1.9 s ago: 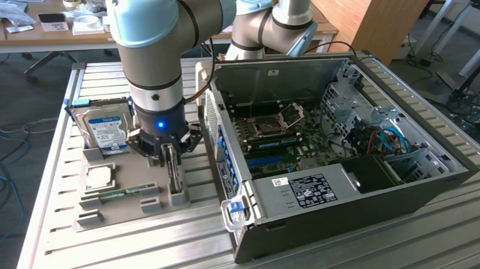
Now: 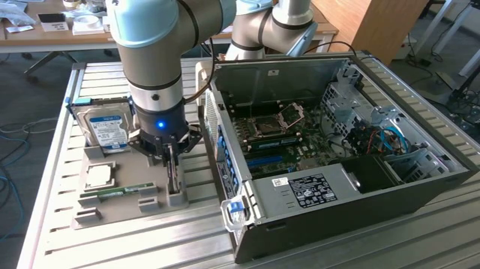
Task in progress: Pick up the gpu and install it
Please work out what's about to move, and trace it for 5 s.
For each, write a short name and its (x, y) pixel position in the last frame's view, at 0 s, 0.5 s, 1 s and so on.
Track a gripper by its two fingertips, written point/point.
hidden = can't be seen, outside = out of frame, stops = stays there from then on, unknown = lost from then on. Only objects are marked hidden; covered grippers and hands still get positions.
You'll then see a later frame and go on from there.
graphics card: (172, 165) (172, 165) (172, 165) (172, 165) (172, 164) (172, 162) (170, 157) (169, 152) (168, 147) (168, 144) (167, 141)
gripper: (176, 162)/(167, 163) (176, 162)/(167, 163) (176, 162)/(167, 163) (175, 162)/(167, 163) (175, 161)/(167, 163) (175, 158)/(166, 159) (174, 154)/(165, 155) (174, 149)/(165, 150) (173, 144)/(164, 145) (173, 141)/(163, 143) (172, 139)/(163, 140)

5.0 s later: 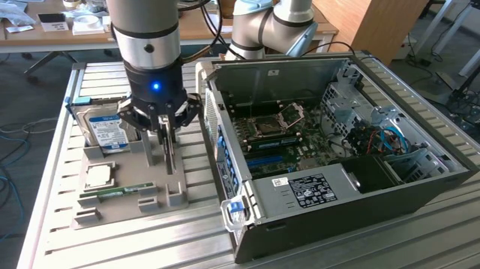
graphics card: (167, 141) (167, 135) (167, 134) (166, 132) (166, 130) (165, 123) (164, 116) (163, 109) (162, 101) (161, 96) (161, 95)
gripper: (172, 139)/(163, 140) (171, 133)/(162, 135) (171, 133)/(162, 134) (171, 132)/(161, 133) (171, 129)/(161, 130) (170, 123)/(160, 124) (169, 115)/(158, 116) (168, 106)/(157, 107) (167, 98)/(155, 99) (166, 94)/(155, 96) (166, 94)/(155, 95)

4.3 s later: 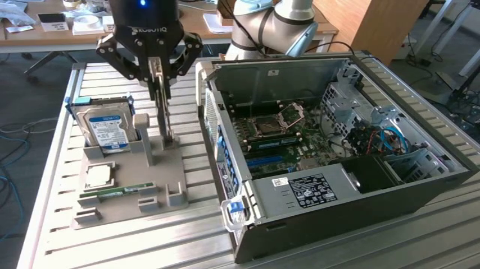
graphics card: (161, 96) (161, 96) (161, 95) (161, 94) (161, 93) (166, 93) (171, 92) (175, 91) (180, 90) (181, 90) (185, 90)
gripper: (166, 96)/(155, 97) (166, 94)/(155, 95) (166, 94)/(154, 95) (166, 94)/(154, 95) (167, 94)/(156, 95) (171, 93)/(160, 94) (180, 91)/(169, 92) (184, 90)/(173, 91) (184, 90)/(173, 91) (185, 90)/(174, 91) (189, 89)/(178, 90)

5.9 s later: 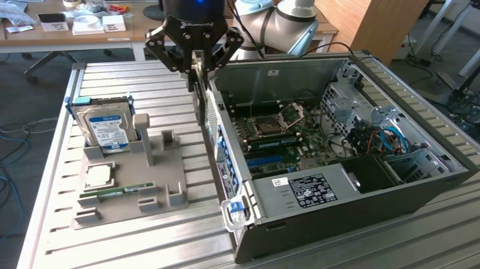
graphics card: (199, 89) (207, 89) (215, 88) (217, 88) (217, 88) (217, 88) (225, 87) (235, 86) (247, 85) (259, 84) (269, 83)
gripper: (204, 88)/(193, 88) (212, 87)/(202, 88) (218, 86)/(208, 87) (218, 86)/(208, 87) (218, 86)/(208, 87) (219, 86)/(208, 87) (226, 85)/(215, 86) (237, 84)/(227, 85) (250, 83)/(240, 84) (262, 81)/(253, 82) (272, 80)/(263, 81)

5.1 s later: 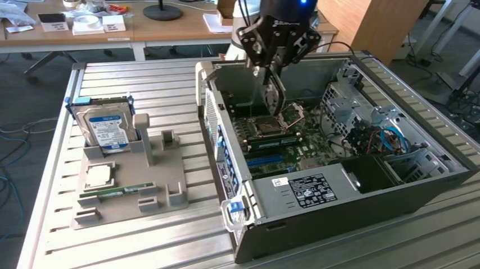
graphics card: (271, 83) (275, 83) (279, 83) (282, 82) (287, 82) (294, 81) (301, 80) (304, 80) (307, 80) (310, 79) (317, 78)
gripper: (274, 80)/(265, 81) (280, 80)/(271, 80) (281, 80)/(272, 80) (282, 79)/(274, 80) (289, 79)/(280, 80) (296, 78)/(288, 79) (303, 77)/(294, 78) (305, 77)/(297, 78) (306, 77)/(298, 78) (312, 76)/(304, 77) (321, 76)/(313, 76)

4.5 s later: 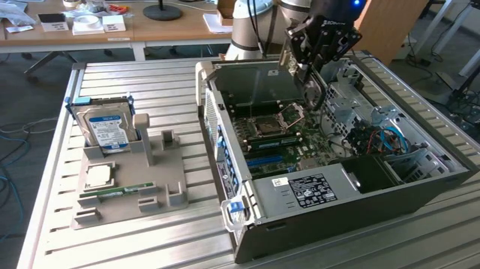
graphics card: (310, 79) (317, 78) (325, 78) (333, 77) (340, 76) (342, 76) (345, 75) stops
gripper: (312, 76)/(304, 77) (321, 76)/(313, 76) (330, 75)/(322, 75) (337, 74)/(330, 75) (344, 73)/(336, 74) (349, 73)/(342, 74) stops

